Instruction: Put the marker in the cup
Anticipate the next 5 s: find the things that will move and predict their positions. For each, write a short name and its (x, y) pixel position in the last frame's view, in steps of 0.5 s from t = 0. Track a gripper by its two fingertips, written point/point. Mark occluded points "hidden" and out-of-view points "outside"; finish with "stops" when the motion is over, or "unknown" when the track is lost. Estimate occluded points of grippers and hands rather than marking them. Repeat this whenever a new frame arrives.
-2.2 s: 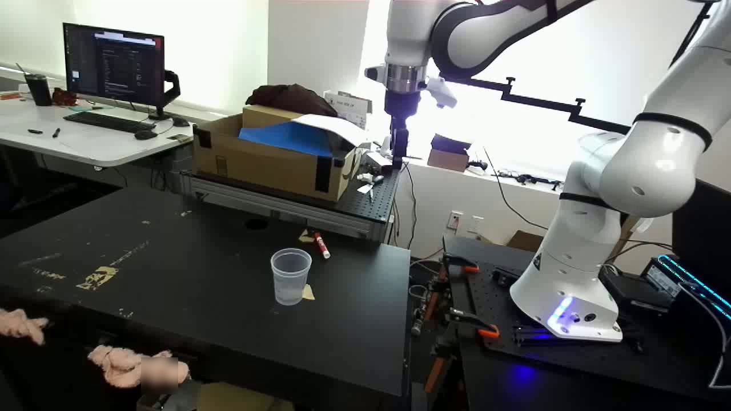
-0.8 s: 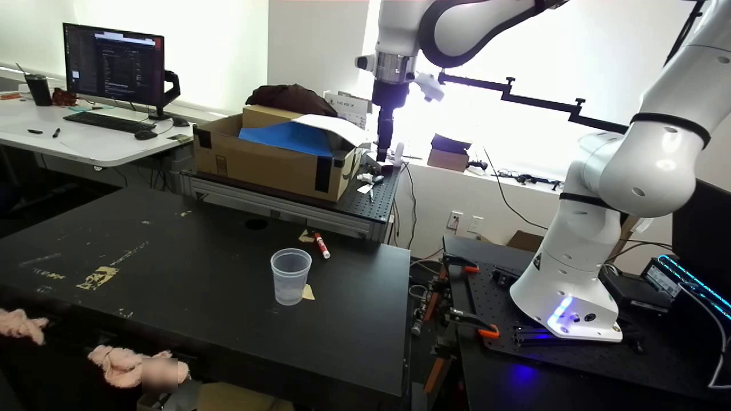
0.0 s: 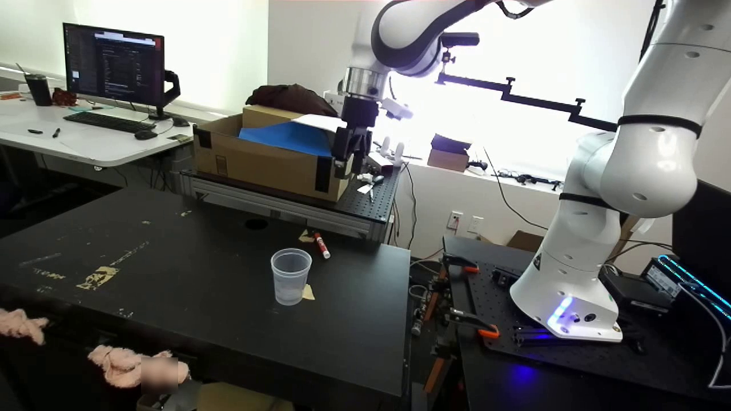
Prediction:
gripper: (354, 172)/(340, 177) (347, 188)/(324, 189) (349, 194)/(321, 193) (348, 190)/(319, 188) (342, 194)/(311, 191) (340, 204)/(309, 202) (343, 206)/(314, 206) (334, 214)/(306, 215) (334, 224)/(306, 226) (337, 234)/(309, 235) (335, 237)/(307, 238)

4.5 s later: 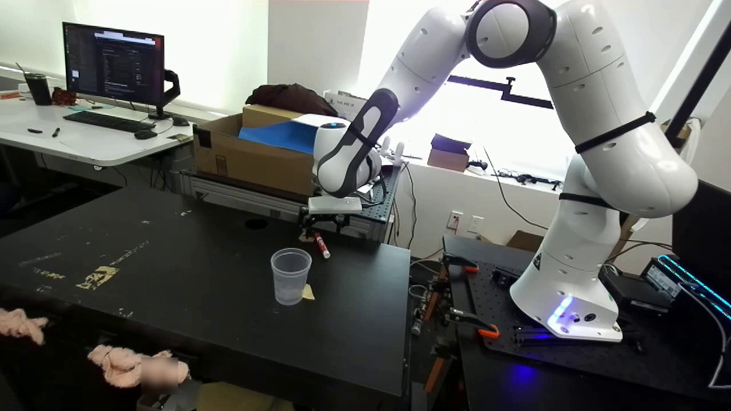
red and white marker: (322, 244) (322, 244) (322, 244) (322, 244) (322, 244) (319, 244) (316, 244) (316, 239) (319, 225) (324, 211) (326, 203)
gripper: (337, 234)/(309, 236) (335, 237)/(307, 238) (335, 240)/(307, 241) (334, 240)/(307, 241) (333, 241)/(306, 242) (330, 246)/(308, 246) (319, 245)/(313, 245) (320, 241)/(314, 241) (321, 227)/(315, 227) (327, 214)/(321, 213) (331, 204)/(325, 204)

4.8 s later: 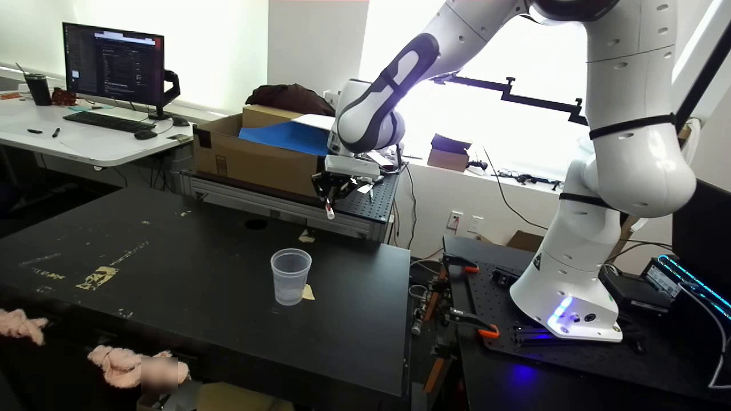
red and white marker: (328, 203) (323, 203) (319, 202) (316, 197) (313, 190) (299, 180) (286, 180) (280, 185) (277, 196) (275, 214) (265, 231)
gripper: (330, 207)/(324, 206) (329, 204)/(323, 204) (320, 204)/(313, 204) (314, 201)/(307, 202) (315, 188)/(309, 190) (302, 179)/(295, 181) (290, 179)/(283, 181) (285, 186)/(278, 188) (281, 196)/(274, 199) (278, 213)/(271, 216) (265, 232)/(258, 236)

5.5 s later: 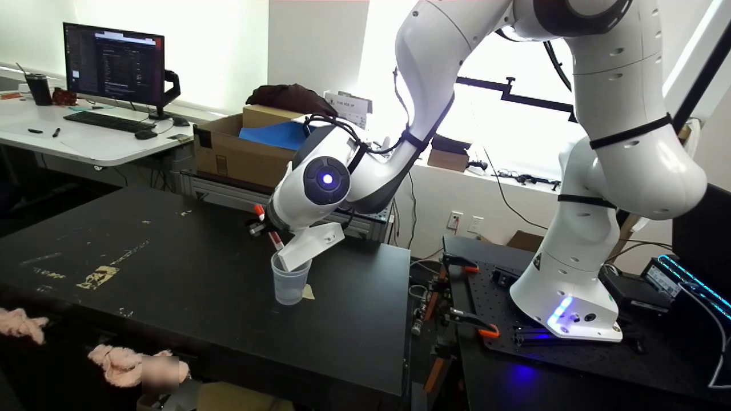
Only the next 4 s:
red and white marker: (270, 227) (281, 227) (283, 239) (295, 273) stops
gripper: (271, 227)/(264, 230) (283, 225)/(277, 228) (285, 238)/(278, 242) (285, 242)/(269, 254) (295, 232)/(265, 253) (318, 210)/(286, 223) (342, 189)/(314, 197) (361, 204)/(338, 214) (361, 202)/(339, 212)

